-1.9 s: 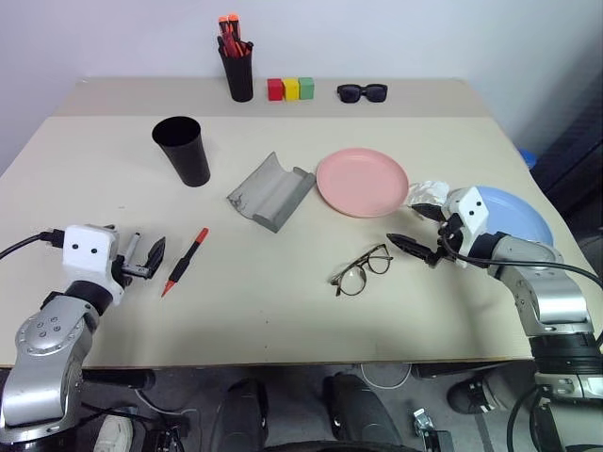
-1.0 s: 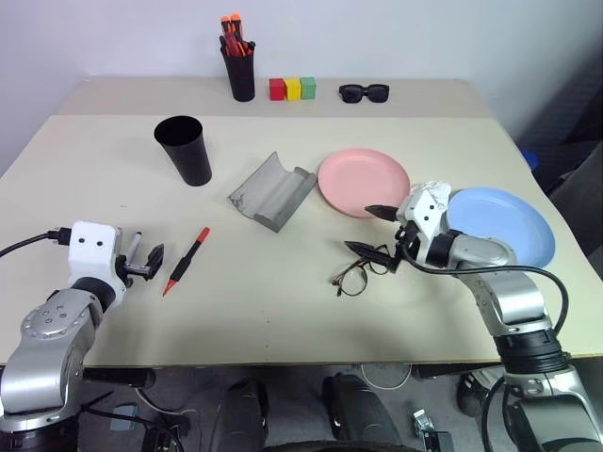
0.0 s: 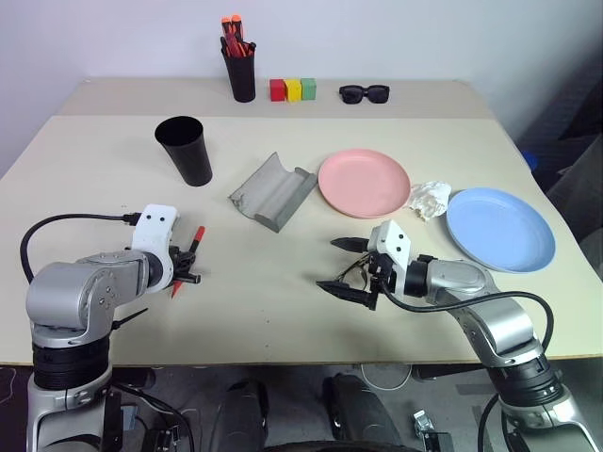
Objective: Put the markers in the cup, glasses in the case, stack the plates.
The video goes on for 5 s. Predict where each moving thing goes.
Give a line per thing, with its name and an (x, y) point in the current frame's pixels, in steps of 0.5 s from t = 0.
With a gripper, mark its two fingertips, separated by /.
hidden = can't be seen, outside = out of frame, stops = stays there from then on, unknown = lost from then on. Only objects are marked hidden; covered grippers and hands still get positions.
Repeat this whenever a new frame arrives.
red and black marker: (187, 261) (116, 106) (153, 62) (173, 102) (193, 143) (197, 151) stops
white marker with black cap: hidden (128, 258) (128, 258) (128, 258) (128, 258) (128, 258) (128, 258) (117, 230) (90, 100) (155, 60) hidden
left gripper: (184, 254)/(193, 257) (109, 108)/(121, 107) (151, 71)/(162, 71) (145, 82)/(176, 79) (139, 93)/(189, 88) (106, 147)/(159, 145) (100, 227)/(145, 230) (109, 234)/(129, 237) (86, 108)/(98, 108) (149, 73)/(166, 72) (136, 81)/(184, 76)
right gripper: (316, 282)/(330, 242) (279, 221)/(307, 187) (269, 182)/(304, 155) (267, 185)/(303, 158) (265, 189)/(301, 161) (281, 229)/(305, 192) (292, 260)/(307, 217) (288, 253)/(304, 210) (277, 211)/(302, 173) (264, 190)/(299, 162) (268, 189)/(303, 162)

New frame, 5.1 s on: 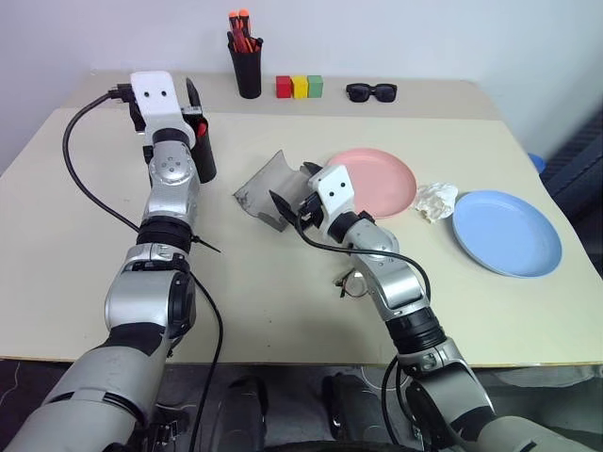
gray glasses case: (273, 192) (269, 192) (265, 191) (247, 189) (276, 216) (293, 233) stops
round-framed eyeglasses: (364, 270) (364, 270) (364, 270) (364, 270) (364, 270) (364, 270) (364, 270) (365, 267) (365, 265) (326, 222) (297, 228)
left gripper: (133, 83)/(187, 77) (176, 113)/(217, 111) (223, 165)/(246, 166) (249, 205)/(257, 209) (266, 222)/(272, 243) (270, 232)/(278, 259) (249, 265)/(263, 291) (261, 269)/(276, 296) (264, 269)/(279, 296) (225, 252)/(245, 275) (206, 245)/(228, 267)
right gripper: (269, 189)/(303, 162) (288, 208)/(318, 177) (309, 228)/(336, 193) (329, 245)/(351, 207) (346, 248)/(367, 209) (367, 256)/(382, 215) (376, 281)/(374, 236) (367, 266)/(368, 251) (365, 260)/(366, 253) (326, 214)/(328, 208) (298, 224)/(302, 217)

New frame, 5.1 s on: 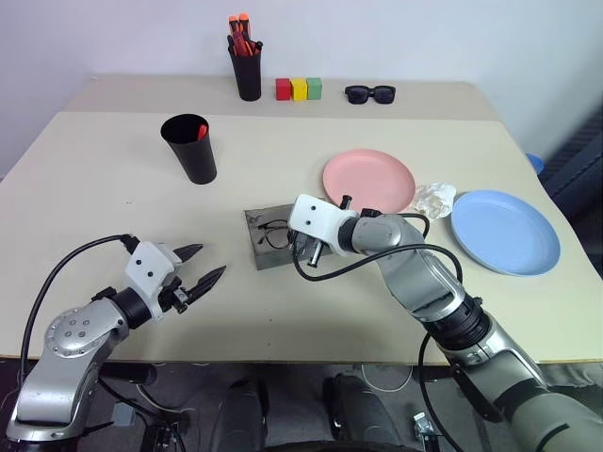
gray glasses case: (293, 234) (293, 234) (293, 234) (293, 234) (295, 241) (296, 247) stops
pink plate: (366, 183) (366, 183) (366, 183) (366, 183) (366, 183) (367, 183) (370, 180) (399, 168) (502, 181) (505, 213) (507, 225)
left gripper: (204, 245)/(226, 266) (222, 225)/(240, 241) (245, 200)/(256, 210) (268, 175)/(271, 179) (281, 213)/(284, 217) (280, 226)/(283, 230) (270, 227)/(273, 230) (264, 224)/(267, 227) (284, 219)/(287, 223) stops
right gripper: (294, 229)/(298, 222) (309, 243)/(321, 223) (329, 252)/(340, 231) (349, 262)/(360, 238) (363, 259)/(378, 239) (366, 239)/(378, 221) (364, 221)/(369, 205) (382, 218)/(380, 211) (460, 224)/(464, 214) (421, 223)/(439, 198) (411, 218)/(432, 194)

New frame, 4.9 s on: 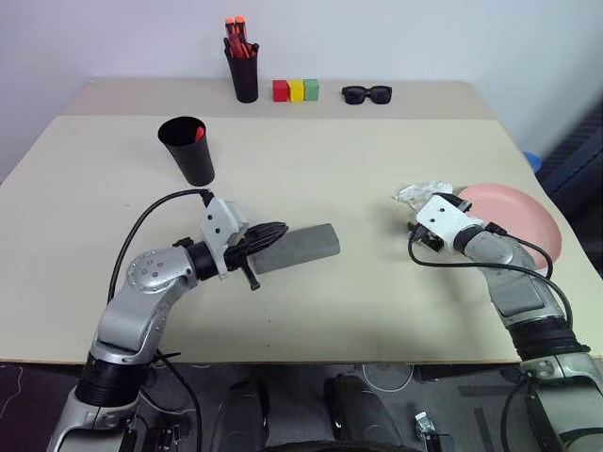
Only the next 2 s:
crumpled white tissue: (426, 200) (421, 194) (500, 193) (502, 214) (502, 215)
left gripper: (285, 223)/(288, 227) (281, 226)/(284, 230) (287, 231)/(290, 234) (251, 224)/(254, 227) (192, 217)/(196, 219)
right gripper: (408, 221)/(432, 193) (421, 205)/(428, 200) (497, 203)/(505, 198) (438, 216)/(464, 186) (370, 209)/(396, 180)

